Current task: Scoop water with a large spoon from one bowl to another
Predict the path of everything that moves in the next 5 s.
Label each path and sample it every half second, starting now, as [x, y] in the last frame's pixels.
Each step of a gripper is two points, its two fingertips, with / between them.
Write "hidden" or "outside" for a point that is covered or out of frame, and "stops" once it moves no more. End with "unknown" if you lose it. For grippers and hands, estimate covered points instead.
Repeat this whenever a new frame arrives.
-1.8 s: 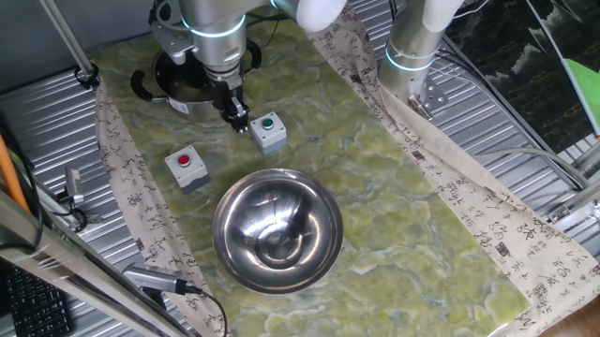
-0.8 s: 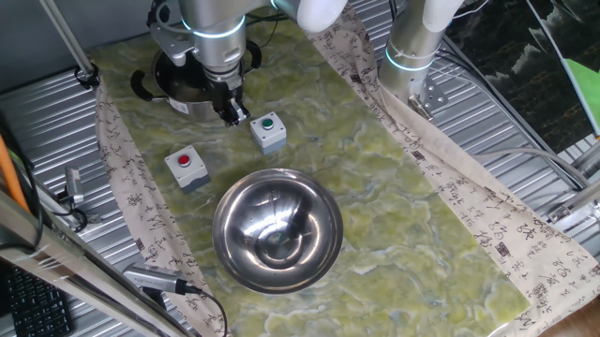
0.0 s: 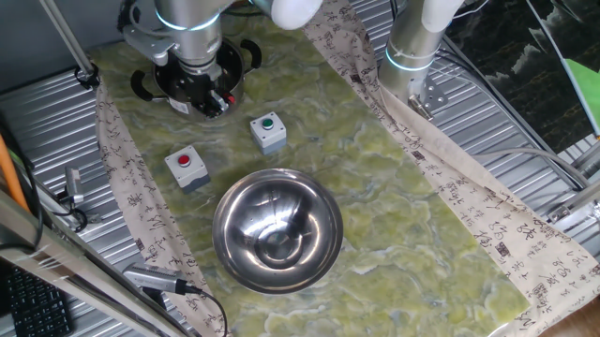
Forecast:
gripper: [207, 116]/[207, 116] [202, 101]/[202, 101] [206, 77]/[206, 77] [219, 65]/[219, 65] [220, 69]/[220, 69] [218, 74]/[218, 74] [215, 78]/[215, 78] [213, 81]/[213, 81] stops

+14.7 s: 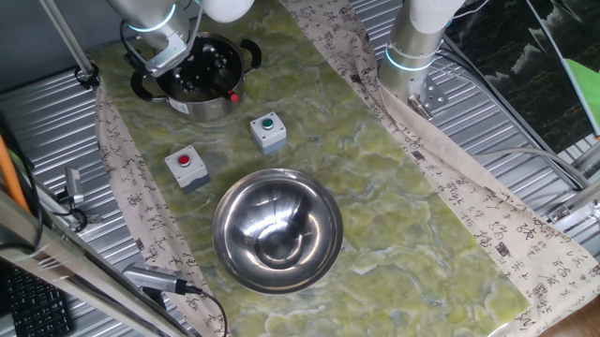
gripper: [220, 76]/[202, 89] [220, 76]/[202, 89] [225, 74]/[207, 87] [228, 76]/[209, 88] [231, 78]/[212, 90] [233, 80]/[214, 91] [233, 81]/[214, 92] [233, 81]/[214, 92] [233, 82]/[214, 92] [234, 82]/[214, 92] [231, 86]/[219, 92]

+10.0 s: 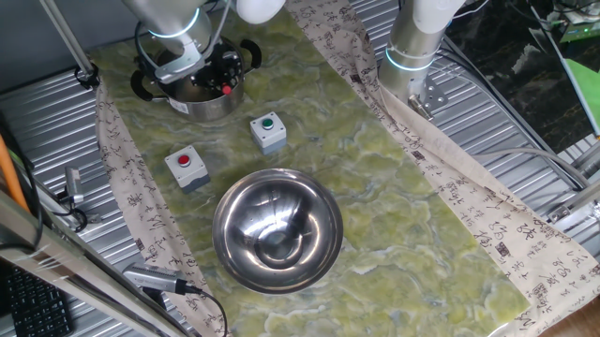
black ladle with red tip: [206, 72] [206, 71] [204, 70] [205, 68] [205, 65] [205, 63] [202, 62] stops
gripper: [230, 83]/[223, 86] [230, 82]/[223, 86] [229, 81]/[221, 85] [227, 80]/[220, 83] [226, 76]/[219, 79] [225, 73]/[217, 75] [221, 72]/[213, 75] [221, 72]/[213, 75] [220, 68]/[213, 71] stops

